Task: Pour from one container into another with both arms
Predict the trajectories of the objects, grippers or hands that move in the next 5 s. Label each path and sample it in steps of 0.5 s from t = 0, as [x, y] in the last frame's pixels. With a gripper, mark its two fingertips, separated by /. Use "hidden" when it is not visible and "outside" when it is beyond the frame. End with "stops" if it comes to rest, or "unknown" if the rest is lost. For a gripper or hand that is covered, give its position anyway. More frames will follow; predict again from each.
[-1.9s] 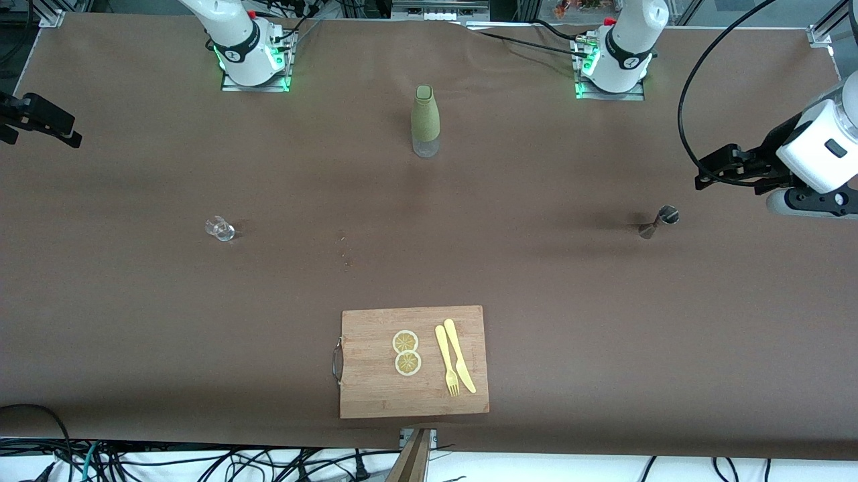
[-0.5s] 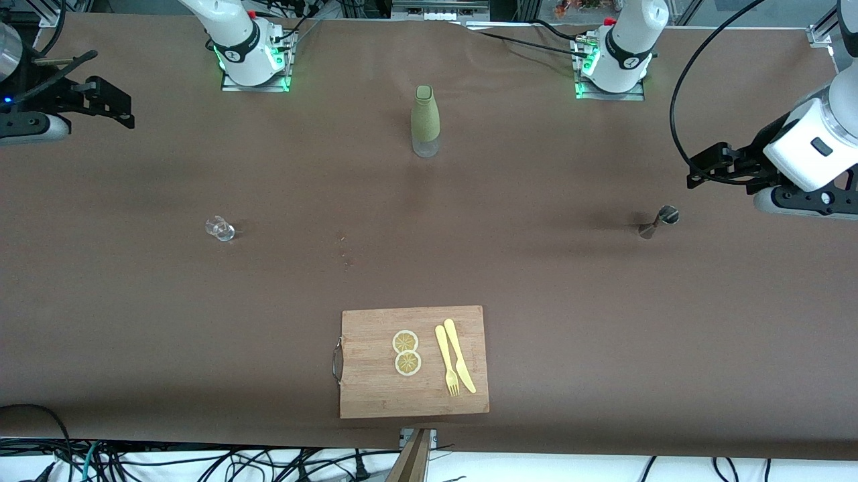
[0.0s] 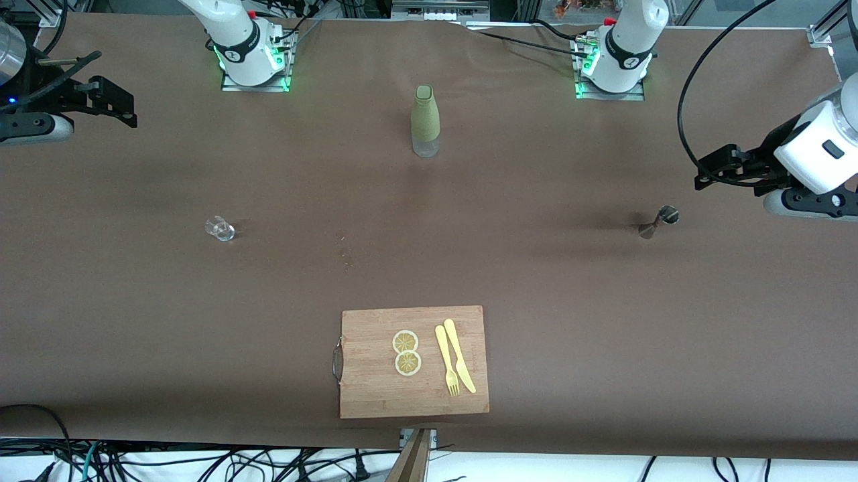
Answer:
robot's left gripper: [697, 184]/[752, 189] [740, 188]/[790, 209] [743, 185]/[774, 211] [740, 184]/[751, 219] [721, 193]/[722, 232] [708, 194]/[708, 232] [684, 203]/[687, 238] [669, 204]/[672, 237] [659, 206]/[662, 239] [655, 207]/[656, 240] [652, 211]/[653, 234]
robot's right gripper: [74, 127]/[131, 122] [71, 127]/[129, 122] [73, 134]/[130, 129] [75, 139]/[132, 133] [76, 140]/[133, 134] [76, 140]/[133, 134] [77, 142]/[133, 135] [95, 185]/[141, 159] [102, 216]/[128, 176] [139, 242]/[144, 202] [181, 244]/[181, 209]

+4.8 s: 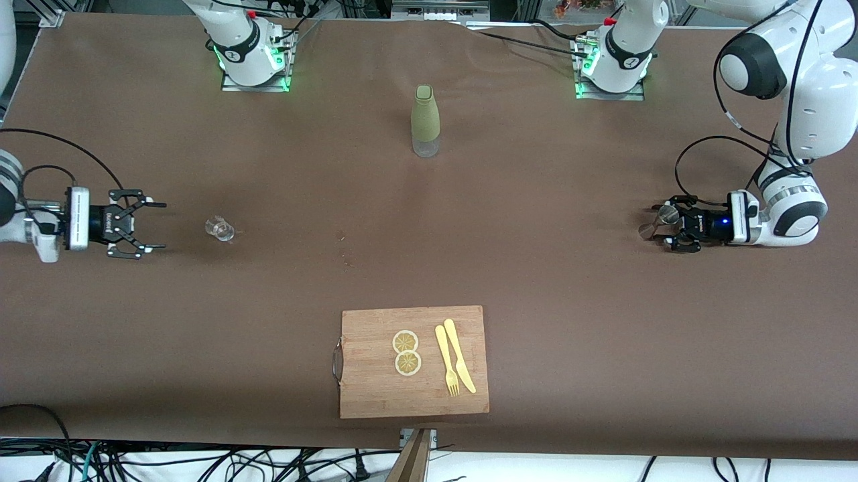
metal jigger: [658, 222] [658, 222] [649, 227] [617, 239] [563, 252] [529, 255] [497, 253] [461, 249] [432, 243] [416, 238] [400, 232]
robot's left gripper: [653, 209]/[654, 237] [650, 215]/[651, 229] [647, 220]/[647, 228] [609, 239]/[609, 247] [555, 252]/[555, 260] [518, 253]/[518, 261] [493, 252]/[493, 260] [451, 249]/[452, 257] [425, 244]/[425, 252] [411, 238]/[412, 246] [396, 232]/[397, 240]
robot's right gripper: [164, 244]/[165, 206] [192, 240]/[191, 207] [205, 243]/[205, 210] [219, 247]/[219, 214] [223, 248]/[223, 216] [231, 250]/[231, 218] [236, 247]/[236, 219] [238, 244]/[238, 223] [240, 238]/[240, 228] [246, 238]/[245, 230] [255, 236]/[254, 229]

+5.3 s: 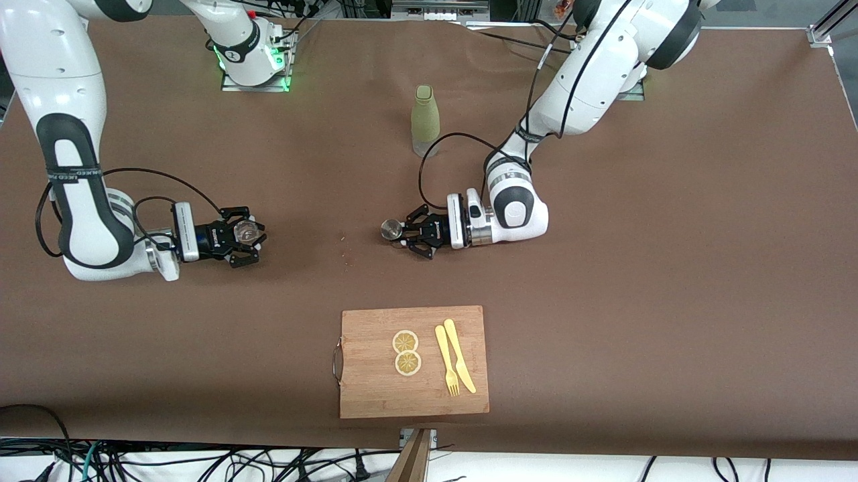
small clear glass: [247, 233] [265, 236] [272, 238] [288, 243] [303, 244] [308, 236] [312, 227] [324, 219] [339, 210] [343, 205] [344, 204]
metal jigger: [391, 233] [382, 231] [374, 227] [370, 227] [368, 228] stops
robot's left gripper: [388, 233]/[389, 241] [381, 231]/[381, 239] [372, 227]/[373, 234] [370, 229]/[371, 237] stops
robot's right gripper: [273, 234]/[271, 226] [290, 236]/[288, 227] [298, 240]/[297, 230] [311, 245]/[310, 235] [332, 251]/[332, 241] [343, 250]/[343, 240] [333, 236]/[333, 226] [343, 225]/[343, 215] [357, 215]/[356, 205] [359, 209]/[359, 199] [359, 206]/[359, 197]

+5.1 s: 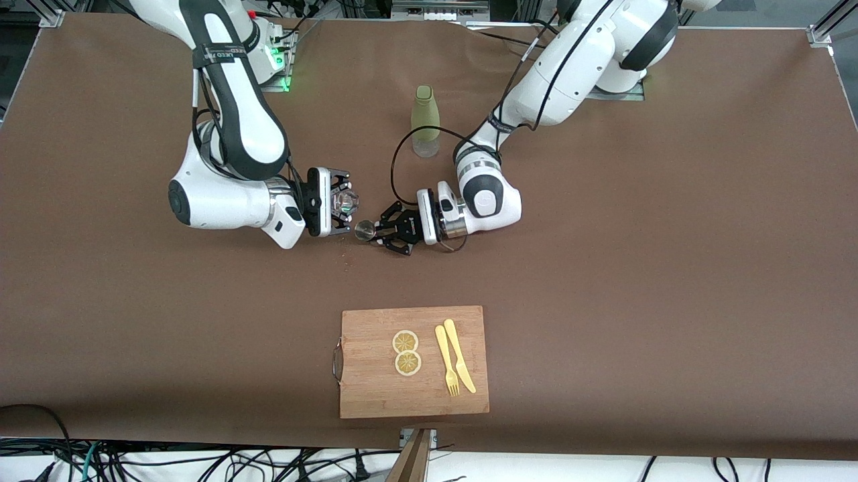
small clear glass: [345, 204] [347, 204] [348, 204] [348, 205] [347, 206] [348, 207] [349, 208] [351, 210] [351, 208] [336, 201] [298, 194]
metal jigger: [365, 232] [365, 232] [365, 231] [365, 230] [365, 229] [364, 228] [363, 227] [362, 226] [363, 226] [372, 228] [396, 238]
robot's left gripper: [365, 233]/[366, 241] [364, 233]/[366, 241] [364, 233]/[366, 241] [364, 232]/[365, 240] [365, 231]/[366, 239] [362, 228]/[363, 236] [361, 228]/[363, 236] [361, 227]/[363, 235] [361, 227]/[362, 235] [368, 227]/[370, 235] [389, 237]/[391, 245]
robot's right gripper: [360, 206]/[360, 196] [362, 205]/[362, 195] [360, 205]/[361, 196] [357, 205]/[358, 196] [357, 207]/[357, 198] [358, 209]/[359, 200] [358, 209]/[360, 200] [360, 211]/[361, 201] [363, 216]/[364, 206] [354, 214]/[355, 203] [324, 207]/[326, 195]

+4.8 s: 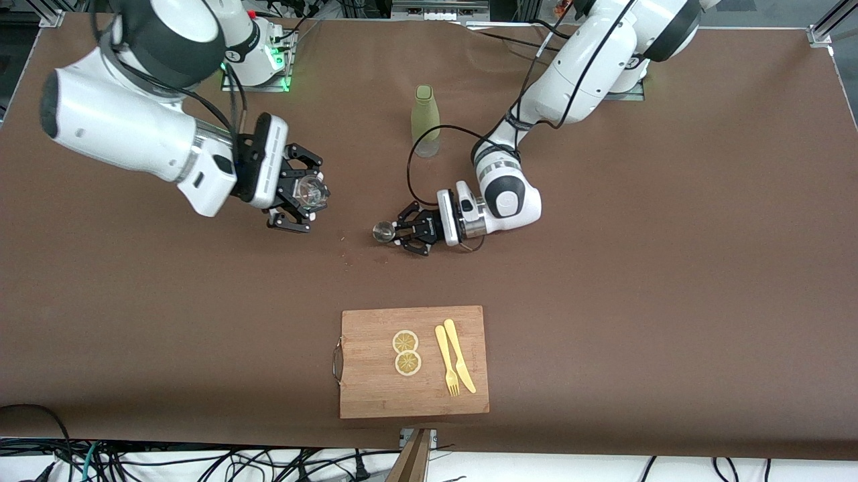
small clear glass: [310, 194] [272, 194] [231, 210] [217, 231] [227, 247] [242, 248] [254, 245] stops
metal jigger: [385, 234] [424, 245] [486, 243] [561, 233] [619, 220] [640, 215] [650, 213] [658, 213] stops
robot's left gripper: [381, 234]/[382, 242] [419, 246]/[421, 254] [476, 245]/[477, 253] [561, 233]/[562, 241] [615, 218]/[616, 226] [643, 211]/[644, 219] [644, 213]/[645, 221] [647, 213]/[649, 231] [666, 210]/[666, 243] [696, 209]/[691, 244] [693, 218]/[700, 243]
robot's right gripper: [331, 209]/[333, 196] [301, 213]/[304, 200] [263, 221]/[265, 209] [249, 241]/[250, 229] [256, 254]/[255, 244] [274, 251]/[274, 242] [282, 247]/[281, 239] [281, 252]/[281, 244] [280, 254]/[279, 242] [274, 258]/[274, 241] [262, 269]/[263, 236]

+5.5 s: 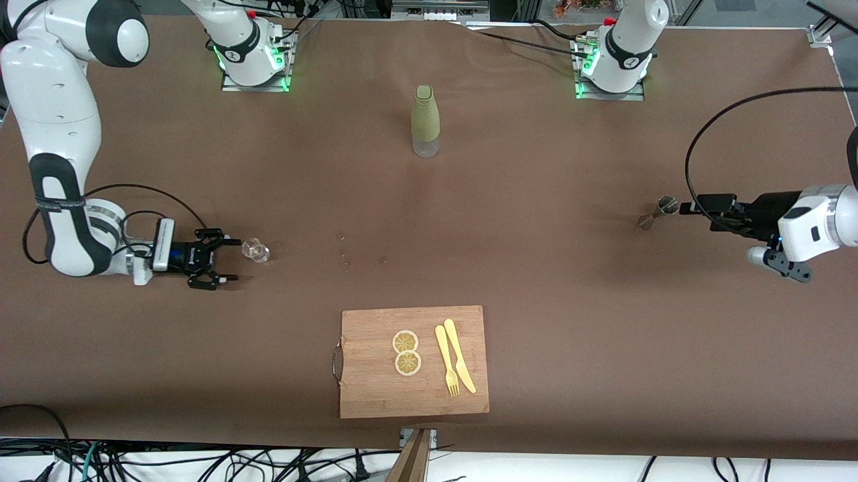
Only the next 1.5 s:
robot's left gripper: [681, 209]/[709, 225] [716, 161]/[762, 183] [708, 128]/[760, 133] [697, 145]/[749, 147]
robot's right gripper: [240, 275]/[242, 242] [182, 289]/[189, 254] [131, 262]/[143, 219] [88, 210]/[123, 172]

